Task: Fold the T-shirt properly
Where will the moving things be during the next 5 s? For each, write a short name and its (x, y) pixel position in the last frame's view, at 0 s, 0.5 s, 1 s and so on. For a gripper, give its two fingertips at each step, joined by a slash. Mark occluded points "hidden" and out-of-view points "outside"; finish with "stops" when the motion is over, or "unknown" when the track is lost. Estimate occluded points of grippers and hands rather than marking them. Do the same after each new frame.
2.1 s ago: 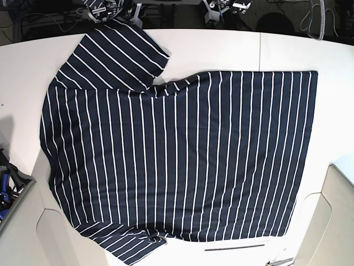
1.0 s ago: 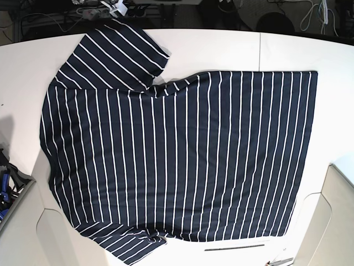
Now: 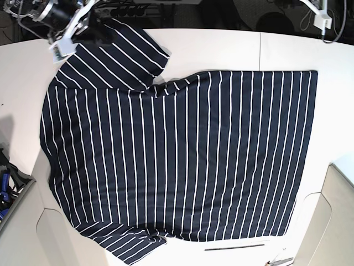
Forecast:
navy white-striped T-shirt: (170, 149) (170, 149) (170, 149) (170, 149) (170, 149) (170, 149) (170, 149) (170, 151) (171, 155) (171, 159) (172, 167)
robot's left gripper: (286, 8)/(278, 8) (308, 29)/(296, 28) (310, 35)/(297, 35) (310, 35)/(298, 35) (335, 76)/(319, 74) (326, 85)/(313, 87) (303, 78)/(290, 77) (298, 74)/(294, 73) (299, 79)/(298, 78) (310, 108)/(309, 108) (304, 135)/(303, 135)
robot's right gripper: (107, 41)/(107, 41) (62, 54)/(48, 54) (64, 53)/(52, 52) (101, 49)/(90, 49) (105, 49)/(93, 49) (105, 49)/(93, 49) (105, 48)/(93, 49) (103, 47)/(97, 47) (100, 52)/(99, 53) (75, 97)/(75, 97) (68, 143)/(67, 143)

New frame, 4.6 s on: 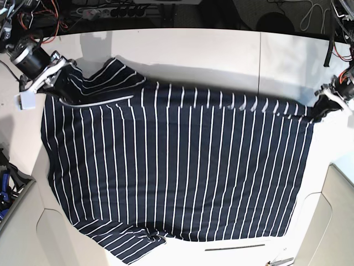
navy white-striped T-shirt: (171, 160) (172, 169) (173, 178) (173, 180) (173, 180) (173, 180) (173, 180) (173, 180) (173, 180) (173, 180) (174, 167)
robot's left gripper: (312, 116)/(311, 116) (303, 142)/(301, 141) (303, 159)/(301, 159) (300, 150)/(290, 150) (315, 148)/(303, 151) (315, 142)/(302, 146) (317, 134)/(301, 138) (309, 132)/(295, 139) (304, 135)/(290, 141) (292, 135)/(289, 136) (296, 133)/(295, 133)
robot's right gripper: (73, 104)/(73, 104) (68, 151)/(67, 151) (82, 174)/(81, 174) (91, 163)/(82, 161) (85, 153)/(73, 149) (53, 144)/(44, 137) (49, 125)/(38, 117) (61, 131)/(51, 123) (68, 135)/(58, 128) (64, 136)/(64, 135) (65, 128)/(65, 128)

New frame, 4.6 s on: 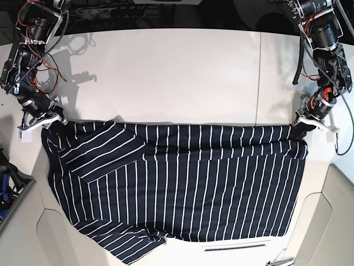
navy white-striped T-shirt: (173, 180) (175, 164) (177, 147) (179, 131) (174, 121) (172, 119) (174, 118) (176, 118) stops
robot's left gripper: (291, 135)/(290, 135) (296, 129)/(295, 129) (308, 104)/(306, 104) (311, 76)/(310, 76) (308, 69)/(307, 69) (303, 63)/(300, 63) (334, 70)/(327, 71) (341, 83)/(332, 84) (346, 138)/(330, 138) (327, 168)/(311, 173) (322, 159)/(307, 167)
robot's right gripper: (65, 135)/(64, 135) (63, 123)/(63, 123) (60, 95)/(59, 95) (62, 73)/(61, 73) (53, 62)/(52, 62) (52, 60)/(45, 59) (13, 74)/(4, 71) (2, 122)/outside (32, 168)/(23, 164) (46, 167)/(35, 158) (54, 164)/(43, 155)

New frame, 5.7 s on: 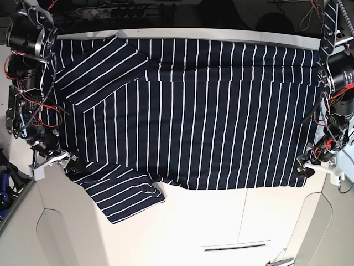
navy white-striped T-shirt: (177, 118) (177, 118) (177, 117) (175, 103) (174, 94) (174, 91) (174, 90) (174, 90) (175, 89) (182, 82) (184, 76)
robot's left gripper: (304, 165)/(289, 173) (292, 169)/(291, 169) (301, 178)/(301, 179) (314, 149)/(313, 149) (312, 126)/(311, 125) (311, 123)/(310, 123) (311, 123)/(310, 123) (311, 124)/(310, 123) (310, 125)/(309, 125) (326, 119)/(326, 118) (327, 101)/(326, 101)
robot's right gripper: (82, 168)/(70, 161) (81, 161)/(80, 160) (74, 162)/(73, 161) (67, 143)/(66, 143) (67, 114)/(66, 115) (69, 119)/(54, 121) (72, 154)/(57, 152) (99, 153)/(85, 151) (101, 153)/(100, 153) (97, 127)/(96, 128) (76, 99)/(75, 100)

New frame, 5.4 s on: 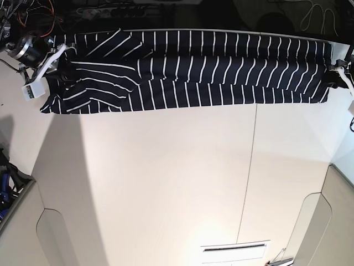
navy white-striped T-shirt: (185, 70) (185, 70) (185, 70) (183, 81) (181, 84) (181, 84) (181, 84) (181, 84) (180, 83) (178, 87) (189, 99)
robot's left gripper: (327, 85)/(321, 83) (337, 97)/(329, 95) (339, 86)/(326, 85) (343, 79)/(330, 80) (331, 72)/(318, 74) (338, 75)/(326, 77) (328, 66)/(316, 68) (324, 68)/(310, 68) (304, 68)/(290, 66) (296, 81)/(295, 80) (319, 116)/(318, 116)
robot's right gripper: (72, 78)/(71, 78) (79, 90)/(63, 95) (77, 83)/(77, 83) (71, 99)/(71, 99) (71, 106)/(70, 106) (71, 105)/(71, 105) (72, 106)/(72, 106) (72, 104)/(72, 104) (72, 104)/(72, 104) (74, 108)/(74, 108) (75, 125)/(65, 125)

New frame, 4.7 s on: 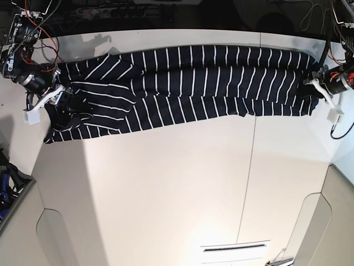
navy white-striped T-shirt: (177, 90) (196, 105) (178, 103) (168, 102) (168, 102) (169, 102) (170, 104) (172, 108) (173, 111) (173, 110) (173, 107)
robot's left gripper: (298, 95)/(297, 94) (329, 130)/(328, 130) (261, 126)/(260, 125) (216, 119)/(203, 109) (197, 124)/(182, 113) (200, 129)/(185, 117) (240, 137)/(224, 128) (269, 102)/(253, 95) (267, 98)/(251, 91) (288, 107)/(274, 102) (270, 120)/(256, 107)
robot's right gripper: (78, 111)/(74, 110) (69, 132)/(59, 133) (69, 131)/(58, 132) (66, 116)/(53, 116) (84, 98)/(72, 95) (88, 101)/(76, 99) (105, 99)/(103, 99) (82, 147)/(80, 147) (192, 96)/(179, 108) (215, 108)/(198, 128) (221, 162)/(200, 180)

